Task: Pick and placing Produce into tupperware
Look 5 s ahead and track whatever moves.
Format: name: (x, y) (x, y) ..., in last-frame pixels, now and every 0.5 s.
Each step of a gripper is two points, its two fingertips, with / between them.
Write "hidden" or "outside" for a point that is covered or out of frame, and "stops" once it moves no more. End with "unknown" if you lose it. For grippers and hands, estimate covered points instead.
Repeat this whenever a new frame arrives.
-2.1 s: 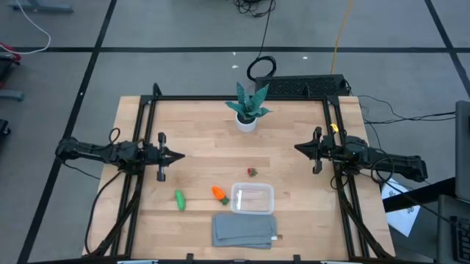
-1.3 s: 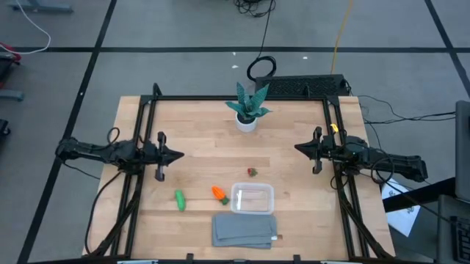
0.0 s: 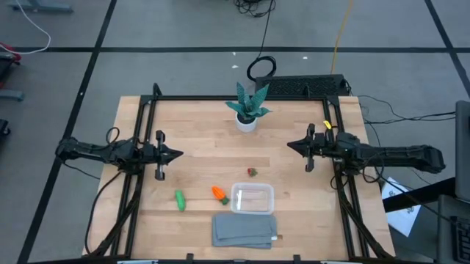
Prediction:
robot's right gripper: (287, 144)/(287, 144) (272, 141)/(272, 141) (255, 141)/(255, 141) (247, 147)/(247, 147) (250, 153)/(250, 153) (254, 158)/(254, 158) (255, 156)/(255, 156) (252, 158)/(252, 158) (257, 160)/(257, 160) (255, 166)/(255, 166) (254, 174)/(255, 166)

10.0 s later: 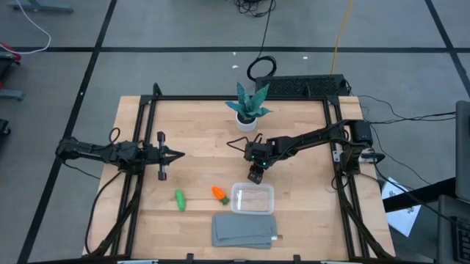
red toy strawberry: hidden hidden hidden hidden (246, 161) (245, 167) (245, 176) (245, 185) (245, 188) (244, 191) (244, 195)
robot's right gripper: (251, 173)/(253, 168) (251, 172)/(253, 167) (248, 168)/(249, 163) (245, 164)/(247, 158) (246, 164)/(247, 159) (244, 172)/(244, 166) (244, 181)/(244, 175) (244, 189)/(243, 182) (244, 191)/(242, 185) (241, 196)/(239, 190) (241, 202)/(239, 196)

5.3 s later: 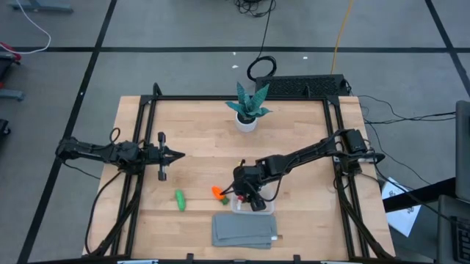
robot's right gripper: (243, 202)/(240, 196) (243, 202)/(241, 196) (244, 202)/(242, 196) (244, 204)/(241, 195) (241, 199)/(238, 191) (237, 189)/(237, 189) (234, 174)/(234, 174) (248, 157)/(248, 157) (266, 147)/(266, 147) (278, 148)/(278, 148) (286, 148)/(286, 148)

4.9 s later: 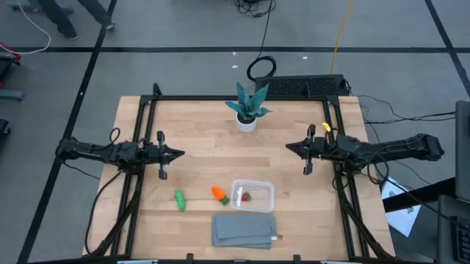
robot's left gripper: (185, 153)/(185, 153) (185, 153)/(185, 153) (185, 153)/(185, 153) (185, 153)/(185, 153) (184, 148)/(184, 148) (189, 144)/(189, 144) (200, 155)/(200, 155) (207, 166)/(207, 167) (214, 169)/(213, 170) (223, 175)/(223, 176) (226, 172)/(226, 172)

